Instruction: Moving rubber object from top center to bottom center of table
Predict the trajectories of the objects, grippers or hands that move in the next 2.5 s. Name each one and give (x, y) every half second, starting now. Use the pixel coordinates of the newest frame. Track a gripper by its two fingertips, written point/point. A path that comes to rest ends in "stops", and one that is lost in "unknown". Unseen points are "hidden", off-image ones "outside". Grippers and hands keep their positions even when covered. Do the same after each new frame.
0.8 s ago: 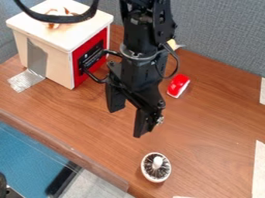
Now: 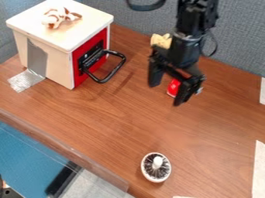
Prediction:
red and white toy sushi: (178, 86) (178, 86) (178, 86) (173, 82) (168, 79) (117, 101)
black robot gripper: (154, 86)/(178, 104) (171, 72)/(193, 88) (169, 71)/(192, 85) (164, 74)/(183, 87) (159, 78)/(175, 88) (109, 98)/(126, 112)

